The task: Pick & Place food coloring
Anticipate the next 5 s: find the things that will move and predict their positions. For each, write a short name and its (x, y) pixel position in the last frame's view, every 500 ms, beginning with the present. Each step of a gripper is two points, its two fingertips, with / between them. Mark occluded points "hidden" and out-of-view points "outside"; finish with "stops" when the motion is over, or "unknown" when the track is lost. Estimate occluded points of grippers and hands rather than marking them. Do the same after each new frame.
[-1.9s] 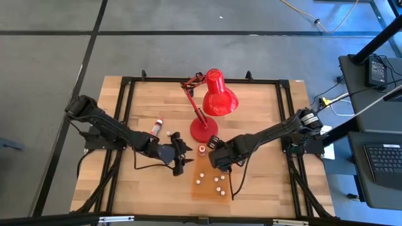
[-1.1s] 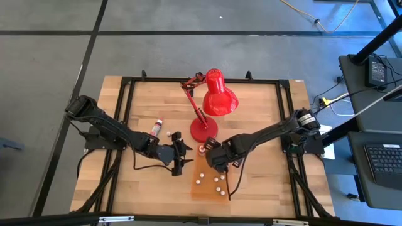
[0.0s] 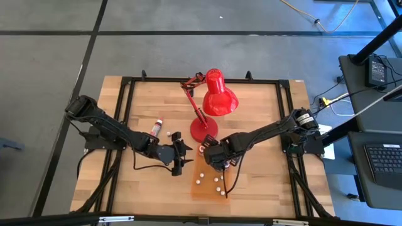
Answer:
robot's right gripper: (218, 153)/(212, 149) (217, 150)/(210, 145) (229, 176)/(223, 168) (229, 168)/(224, 160) (228, 167)/(225, 162) (222, 163)/(220, 158) (219, 155)/(217, 150) (218, 155)/(216, 151) (218, 153)/(215, 147) (215, 151)/(212, 144) (224, 155)/(222, 147)

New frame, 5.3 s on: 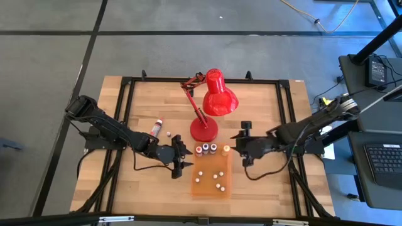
robot's left gripper: (193, 155)/(193, 164) (183, 145)/(186, 152) (170, 129)/(176, 133) (168, 132)/(174, 136) (167, 133)/(173, 137) (168, 133)/(172, 136) (172, 133)/(173, 134) (190, 147)/(190, 148) (201, 169)/(201, 170) (206, 172)/(206, 174) (204, 180)/(204, 182)

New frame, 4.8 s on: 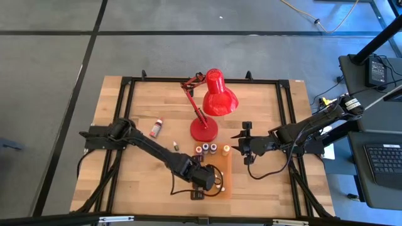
robot's left gripper: (205, 179)/(205, 181) (203, 182)/(203, 184) (203, 182)/(203, 185) (197, 168)/(197, 171) (179, 146)/(180, 149) (172, 152)/(173, 155) (170, 153)/(173, 159) (169, 154)/(172, 162) (168, 153)/(172, 160) (168, 154)/(172, 161) (169, 157)/(173, 164)

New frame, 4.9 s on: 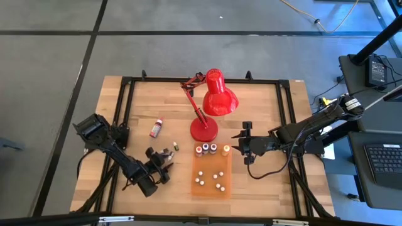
small dark white-capped bottle: (171, 156) (171, 156) (171, 156) (179, 160) (186, 163) (195, 161) (204, 158) (210, 160) (210, 160) (211, 160) (212, 164)
robot's left gripper: (169, 157)/(173, 164) (169, 157)/(173, 164) (171, 155)/(173, 160) (171, 158)/(172, 160) (184, 163)/(185, 165) (193, 160)/(193, 162) (202, 154)/(202, 156) (209, 158)/(210, 161) (210, 159)/(210, 161) (211, 159)/(211, 161) (211, 162)/(211, 165)
robot's right gripper: (232, 146)/(232, 138) (232, 146)/(232, 138) (232, 146)/(232, 138) (232, 146)/(232, 138) (232, 146)/(232, 138) (232, 146)/(232, 138) (224, 163)/(221, 154) (216, 170)/(212, 162) stops

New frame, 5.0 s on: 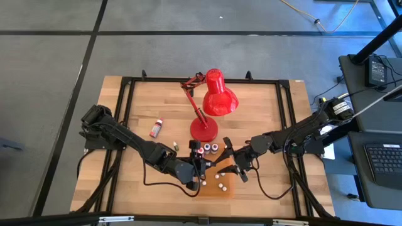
robot's right gripper: (217, 173)/(213, 164) (217, 173)/(213, 165) (217, 172)/(213, 164) (214, 165)/(211, 157) (213, 162)/(212, 159) stops

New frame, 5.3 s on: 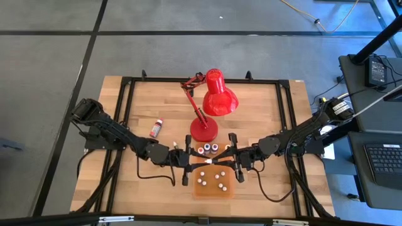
robot's left gripper: (210, 159)/(210, 162) (210, 158)/(210, 163) (210, 159)/(210, 160) (210, 158)/(210, 160) (210, 158)/(210, 160) (209, 157)/(209, 159) (207, 155)/(207, 157) (207, 157)/(207, 159) (206, 162)/(206, 163) (201, 164)/(201, 166) (201, 165)/(201, 167)
robot's right gripper: (214, 163)/(213, 159) (214, 163)/(213, 159) (214, 163)/(213, 159) (214, 164)/(213, 159) (213, 160)/(213, 149) (228, 157)/(228, 145) (231, 156)/(230, 144) stops

